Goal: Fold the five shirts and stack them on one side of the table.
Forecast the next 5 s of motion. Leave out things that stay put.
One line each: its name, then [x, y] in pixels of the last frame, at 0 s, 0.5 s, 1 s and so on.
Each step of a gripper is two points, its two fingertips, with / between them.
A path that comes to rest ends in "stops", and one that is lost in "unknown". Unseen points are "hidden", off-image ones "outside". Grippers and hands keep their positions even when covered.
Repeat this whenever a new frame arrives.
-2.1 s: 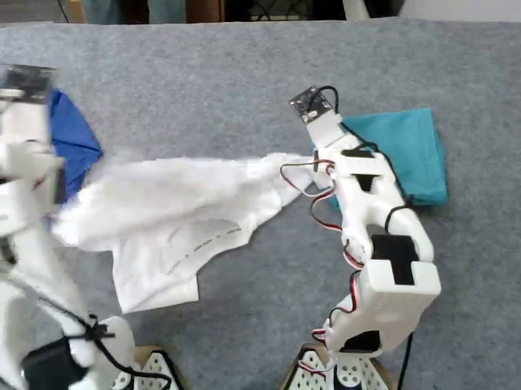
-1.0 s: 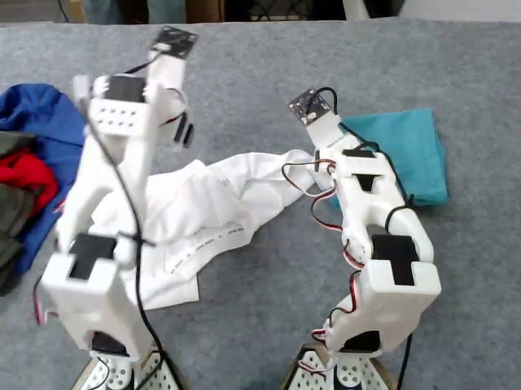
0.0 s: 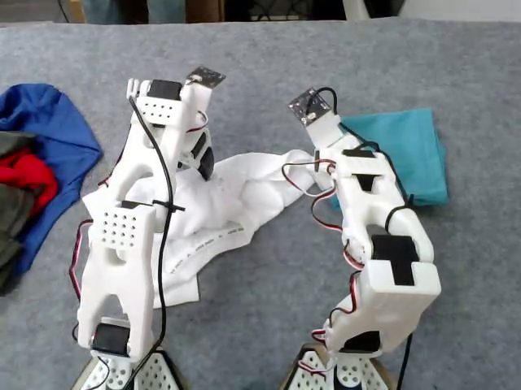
white printed T-shirt: [181, 220] [181, 220] [181, 219] [180, 218] [180, 216] [178, 207] [210, 149] [243, 146] [284, 191] [301, 211] [281, 205]
left gripper: [176, 173]/[207, 180] [181, 172]/[209, 180] [178, 168]/[201, 174] [175, 162]/[189, 166] [171, 156]/[177, 158] [142, 122]/[147, 123] [80, 101]/[87, 102] [0, 139]/[0, 138] [0, 189]/[2, 188] [0, 218]/[1, 217] [0, 214]/[0, 212]
right gripper: [318, 166]/[324, 163] [318, 166]/[324, 163] [318, 166]/[324, 163] [318, 166]/[324, 163] [318, 166]/[324, 163] [317, 161]/[323, 158] [350, 23]/[360, 20] [440, 0]/[453, 0] [491, 17]/[496, 15] [504, 32]/[510, 29] [460, 34]/[474, 31]

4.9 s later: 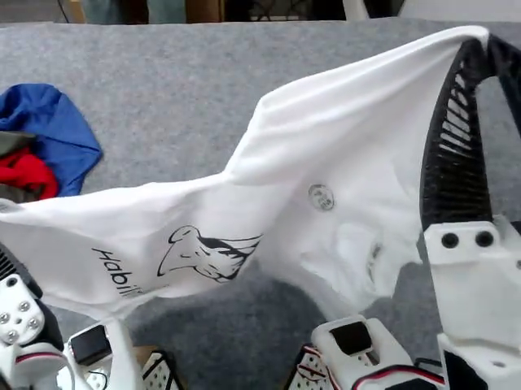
white printed T-shirt: [288, 202] [254, 214] [222, 165] [209, 149] [212, 167] [219, 194] [217, 204] [212, 208] stops
left gripper: [0, 216]/[0, 214] [0, 206]/[0, 203] [37, 93]/[43, 93] [50, 61]/[57, 60] [71, 107]/[77, 107] [92, 173]/[99, 173] [102, 212]/[108, 212] [105, 225]/[112, 226] [99, 239]/[113, 241] [97, 242]/[114, 245] [95, 245]/[115, 248]
right gripper: [477, 37]/[491, 34] [392, 20]/[406, 16] [297, 0]/[306, 0] [282, 0]/[290, 0] [289, 43]/[297, 42] [302, 97]/[309, 94] [309, 168]/[316, 164] [316, 242]/[322, 238] [317, 251]/[325, 246] [323, 251]/[335, 243] [330, 251]/[344, 241]

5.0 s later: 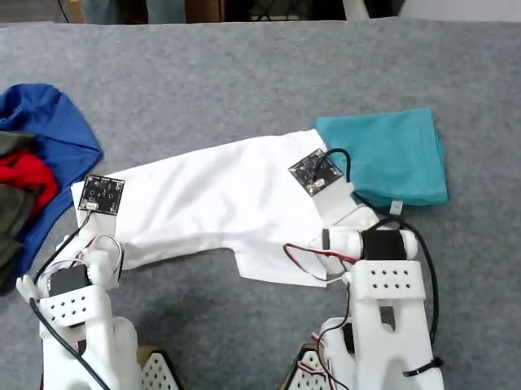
left gripper: [95, 245]/[115, 248] [90, 244]/[118, 248] [72, 227]/[98, 231] [76, 202]/[101, 205] [97, 193]/[120, 197] stops
right gripper: [330, 251]/[344, 241] [328, 251]/[349, 238] [318, 231]/[339, 218] [283, 218]/[303, 205] [261, 227]/[281, 214] [263, 245]/[283, 231] [264, 259]/[285, 245] [260, 264]/[281, 249] [251, 270]/[269, 255] [250, 271]/[265, 259] [241, 260]/[255, 249]

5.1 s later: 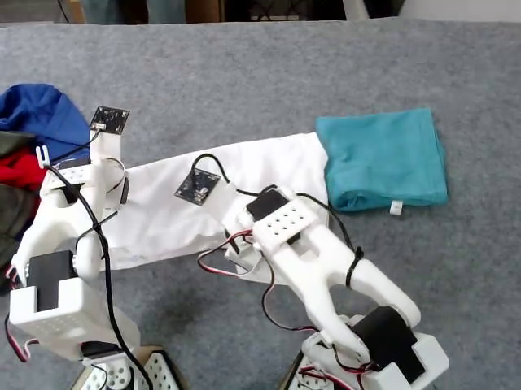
left gripper: [98, 193]/[122, 197] [98, 193]/[122, 197] [98, 193]/[122, 197] [98, 193]/[122, 197] [87, 196]/[110, 199] [73, 200]/[95, 201] [68, 208]/[88, 208] [77, 221]/[92, 221] [86, 234]/[96, 234] [77, 226]/[88, 225] [64, 213]/[76, 210]
right gripper: [239, 258]/[253, 247] [231, 263]/[246, 252] [239, 267]/[254, 254] [246, 270]/[261, 257] [261, 227]/[277, 215] [279, 172]/[293, 162] [288, 145]/[302, 137] [285, 160]/[299, 152] [282, 175]/[295, 168] [278, 168]/[292, 161] [274, 156]/[289, 149]

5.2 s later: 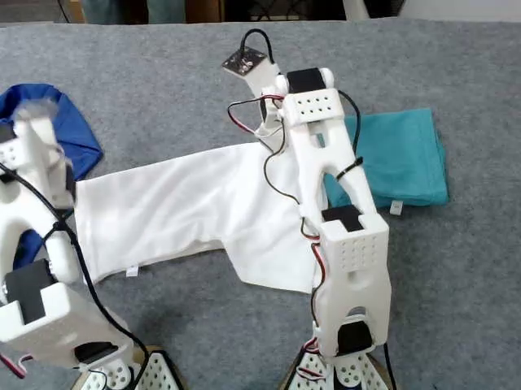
blue shirt: [46, 156] [46, 156] [46, 156] [46, 156] [20, 163] [8, 172] stops
red shirt: hidden hidden [25, 176] [25, 176] [15, 183] [4, 196] [4, 196] [4, 196] hidden hidden hidden
olive green shirt: hidden hidden [11, 210] [11, 210] [2, 219] hidden hidden hidden hidden hidden hidden
left gripper: [59, 208]/[72, 204] [68, 188]/[85, 183] [77, 168]/[99, 163] [68, 146]/[88, 142] [0, 167]/[0, 157] [0, 177]/[0, 167] [13, 189]/[23, 180] [26, 202]/[47, 193] [52, 227]/[85, 222] [67, 237]/[99, 233] [65, 234]/[88, 230]
right gripper: [273, 151]/[287, 144] [280, 143]/[294, 135] [287, 135]/[301, 127] [287, 135]/[301, 127] [287, 135]/[301, 127] [286, 139]/[300, 131] [293, 130]/[308, 122] [300, 122]/[315, 114] [326, 114]/[341, 106] [337, 111]/[352, 103] [333, 111]/[349, 103]

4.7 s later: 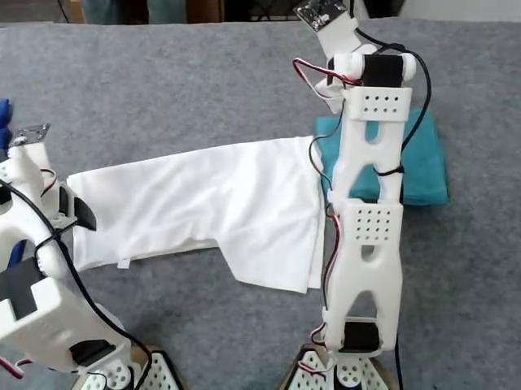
white printed T-shirt: [208, 210] [201, 210] [193, 210] [186, 210] stops
left gripper: [68, 235]/[95, 230] [63, 234]/[83, 230] [58, 234]/[71, 230] [53, 233]/[59, 231] [43, 225]/[67, 216] [27, 195]/[50, 185] [24, 175]/[45, 166] [24, 158]/[43, 151] [15, 184]/[26, 175] [2, 220]/[4, 208] [0, 236]/[5, 224]
right gripper: [334, 111]/[349, 103] [333, 111]/[348, 103] [332, 111]/[347, 103] [331, 111]/[346, 103] [298, 119]/[313, 110] [274, 150]/[290, 141] [270, 153]/[285, 145] [269, 148]/[284, 140] [258, 207]/[273, 194] [244, 281]/[260, 263] [238, 299]/[254, 280]

